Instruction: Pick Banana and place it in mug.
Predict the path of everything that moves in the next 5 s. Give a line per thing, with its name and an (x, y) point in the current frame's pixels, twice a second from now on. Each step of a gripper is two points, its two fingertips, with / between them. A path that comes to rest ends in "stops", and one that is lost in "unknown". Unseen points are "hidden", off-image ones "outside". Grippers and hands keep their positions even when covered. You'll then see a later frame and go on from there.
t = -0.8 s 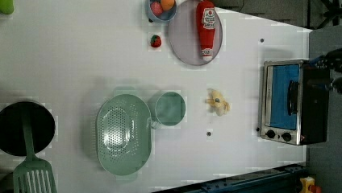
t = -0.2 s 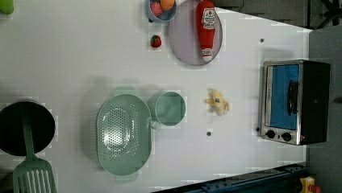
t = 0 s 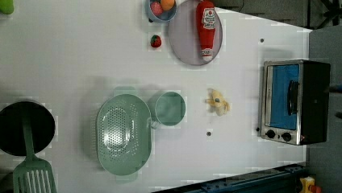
yellow peeled toy banana: (218, 102) (218, 102) (218, 102) (218, 105) (218, 105) (221, 100) (238, 102) (289, 101) (268, 112) (227, 127) (191, 125)
black two-finger robot gripper: (325, 89)/(335, 115) (270, 98)/(282, 118) (233, 98)/(246, 114) (220, 97)/(232, 112) (212, 102)/(224, 113) (217, 99)/(226, 106) (233, 99)/(244, 107) (283, 97)/(297, 110) (262, 108)/(277, 121) (221, 123)/(236, 134) (185, 121)/(199, 132)

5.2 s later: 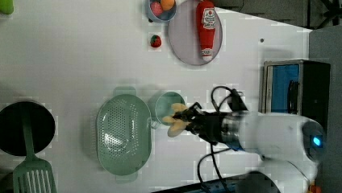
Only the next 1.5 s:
yellow peeled toy banana: (177, 119) (174, 115) (168, 107) (168, 107)
black two-finger robot gripper: (173, 116)/(186, 127) (168, 110)/(180, 124) (179, 102)/(192, 124) (226, 98)/(240, 123)

